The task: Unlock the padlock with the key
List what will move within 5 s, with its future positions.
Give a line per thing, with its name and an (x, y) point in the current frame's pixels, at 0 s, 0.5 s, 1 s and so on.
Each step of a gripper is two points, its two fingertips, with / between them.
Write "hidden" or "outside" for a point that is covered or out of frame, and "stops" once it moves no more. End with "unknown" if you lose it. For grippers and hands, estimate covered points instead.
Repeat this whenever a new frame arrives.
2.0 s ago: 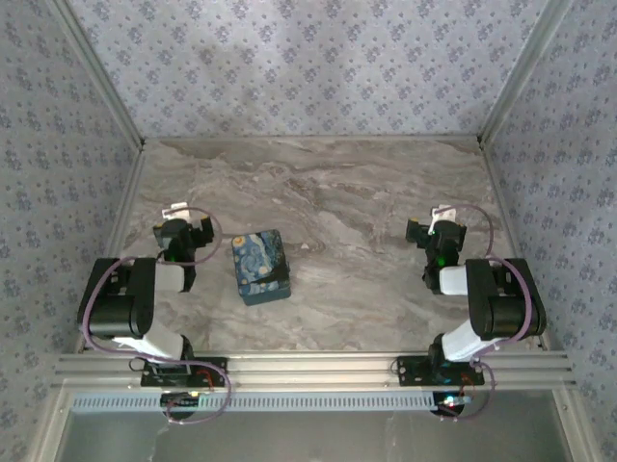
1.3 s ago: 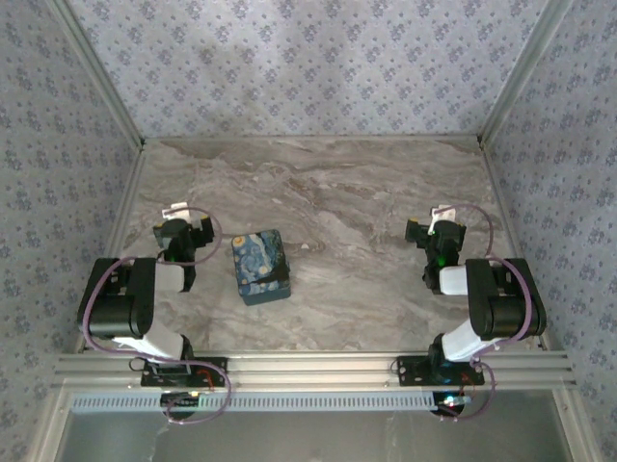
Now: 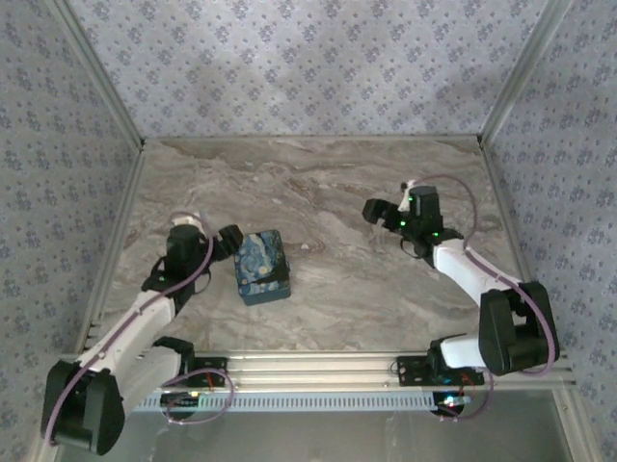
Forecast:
blue Starry Night tin box: (261, 267) (261, 267) (281, 260) (288, 256) (290, 255) (297, 252) (309, 244) (313, 237) stops
small blue padlock: (288, 268) (288, 268) (300, 275) (303, 277) (304, 277) (305, 276) (309, 270) (313, 262) (314, 259) (314, 259) hidden
robot's left gripper: (213, 239)/(235, 229) (228, 253)/(250, 242) (265, 226)/(287, 219) (287, 215)/(311, 211) (242, 253)/(267, 245) (263, 248)/(286, 239) (280, 223)/(303, 215) (282, 221)/(305, 212) (269, 216)/(293, 210) (293, 240)/(318, 243) (293, 243)/(319, 246)
robot's right gripper: (368, 207)/(394, 216) (339, 231)/(364, 235) (338, 239)/(363, 242) (338, 241)/(361, 243) (324, 236)/(347, 237) (321, 238)/(340, 239) (324, 231)/(343, 233) (330, 221)/(349, 224) (365, 220)/(384, 225) (370, 239)/(384, 243) (367, 238)/(381, 243)

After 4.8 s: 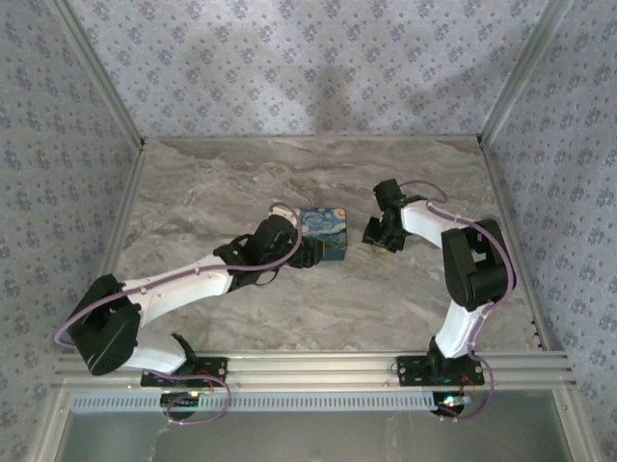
small silver key: (377, 246) (377, 244) (379, 235) (381, 226) (383, 217) (363, 197) (350, 198) (352, 198) (355, 195) stops
robot's left gripper: (293, 242)/(319, 246) (293, 243)/(319, 245) (292, 243)/(318, 245) (290, 242)/(316, 244) (285, 232)/(311, 231) (310, 198)/(327, 194) (330, 192)/(342, 189) (344, 191)/(349, 189) (344, 192)/(354, 188) (349, 194)/(355, 193) (352, 195)/(354, 194)
robot's right gripper: (369, 242)/(382, 247) (367, 236)/(378, 240) (372, 240)/(374, 241) (374, 240)/(374, 240) (381, 210)/(381, 211) (367, 193)/(367, 194) (353, 194)/(354, 194) (355, 193)/(355, 193) (358, 192)/(358, 192) (353, 187)/(353, 188) (353, 185)/(353, 185)

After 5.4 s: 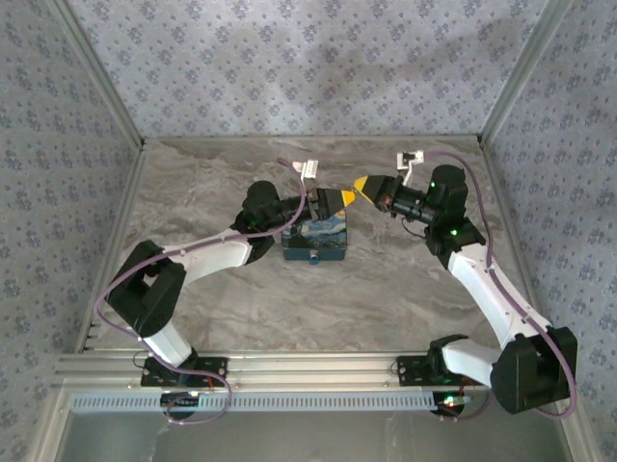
small silver key: (354, 191) (355, 194) (354, 205) (350, 213) (345, 214) (345, 210) (348, 198) (348, 188) (350, 188) (352, 188) (347, 197)
robot's left gripper: (353, 196)/(354, 195) (353, 198)/(353, 198) (350, 206)/(350, 206) (349, 222)/(349, 222) (346, 221)/(346, 221) (332, 212)/(336, 213) (319, 196)/(326, 195) (337, 188)/(342, 187) (346, 184)/(348, 184) (347, 186)/(347, 186) (330, 200)/(330, 200)
robot's right gripper: (356, 183)/(356, 183) (357, 184)/(357, 184) (361, 195)/(366, 200) (349, 206)/(352, 208) (346, 213)/(346, 213) (349, 209)/(349, 209) (356, 191)/(356, 191) (354, 182)/(354, 182) (353, 181)/(353, 181) (354, 186)/(358, 188) (373, 199)/(376, 202)

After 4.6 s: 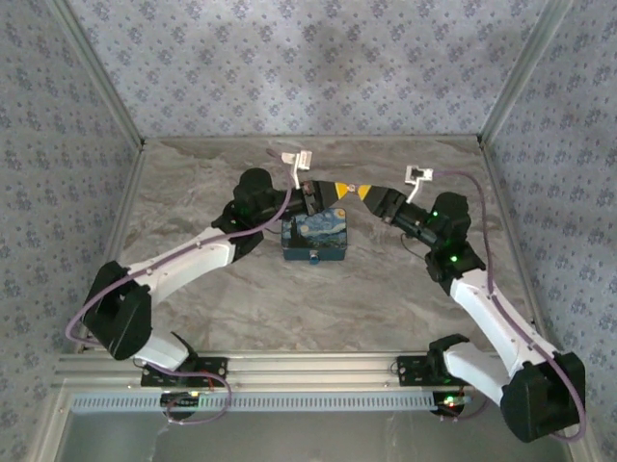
small silver key: (352, 188) (346, 200) (339, 212) stops
robot's left gripper: (346, 187)/(346, 187) (331, 205)/(331, 205) (337, 216)/(337, 216) (337, 215)/(337, 215) (336, 215)/(336, 215) (336, 215)/(336, 215) (336, 214)/(336, 214) (336, 215)/(336, 215) (334, 217)/(334, 217) (332, 216)/(335, 217) (294, 207)/(314, 208)
robot's right gripper: (360, 188)/(365, 191) (369, 200)/(372, 203) (343, 212)/(345, 212) (340, 215)/(341, 215) (340, 218)/(340, 218) (341, 218)/(343, 216) (341, 219)/(342, 217) (340, 219)/(341, 218) (339, 222)/(339, 222) (338, 224)/(339, 224) (349, 210)/(349, 210)

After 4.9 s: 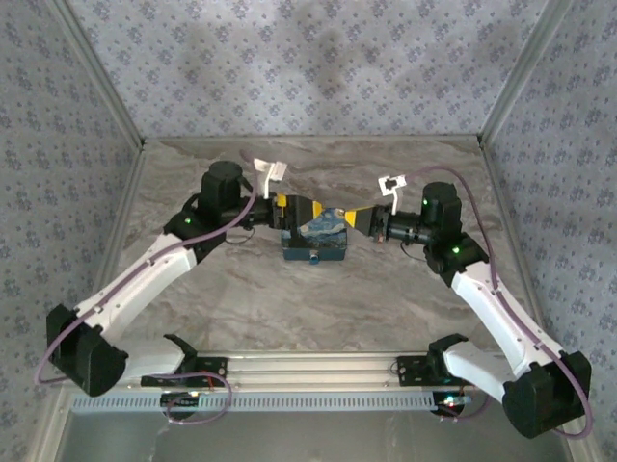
blue Starry Night tin box: (314, 234) (314, 234) (315, 233) (318, 230) (322, 228) (325, 226) (327, 226) (329, 226) (330, 227) stops
small blue padlock: (314, 259) (314, 259) (314, 259) hidden hidden hidden (327, 251) (330, 251) (331, 251) stops
robot's left gripper: (303, 205)/(320, 208) (293, 241)/(316, 244) (302, 260)/(330, 266) (311, 255)/(338, 261) (323, 255)/(344, 262) (323, 252)/(341, 258) (329, 255)/(342, 260) (332, 254)/(347, 259) (334, 253)/(351, 259) (338, 253)/(351, 257) (339, 254)/(342, 254)
robot's right gripper: (347, 215)/(347, 215) (350, 190)/(351, 190) (337, 181)/(338, 181) (332, 182)/(332, 182) (325, 193)/(326, 193) stops

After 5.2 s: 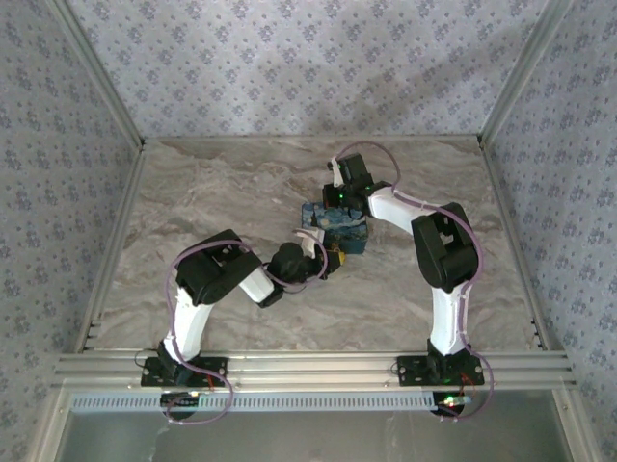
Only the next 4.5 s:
blue Starry Night tin box: (335, 227) (335, 226) (332, 226) (325, 224) (321, 222) (322, 219) (328, 218) (330, 216) stops
small blue padlock: (335, 251) (334, 250) (331, 250) (329, 248) (328, 245) (329, 242) (332, 237) (334, 233) (335, 230) (335, 227)
small silver key: hidden hidden hidden hidden hidden (381, 211) (376, 219) (365, 233) (354, 241) (344, 244)
robot's left gripper: (340, 253)/(342, 254) (334, 252)/(335, 252) (330, 251)/(331, 251) (329, 251)/(331, 251) (328, 249)/(330, 249) (328, 246)/(330, 246) (335, 241)/(336, 241) (336, 238)/(337, 238) stops
robot's right gripper: (326, 196)/(326, 196) (340, 190)/(341, 190) (374, 200)/(374, 200) (361, 206)/(362, 206) (358, 198)/(358, 198) (382, 206)/(382, 206) (379, 221)/(379, 221) (369, 239)/(370, 239) (357, 247)/(357, 247) (348, 247)/(348, 247)

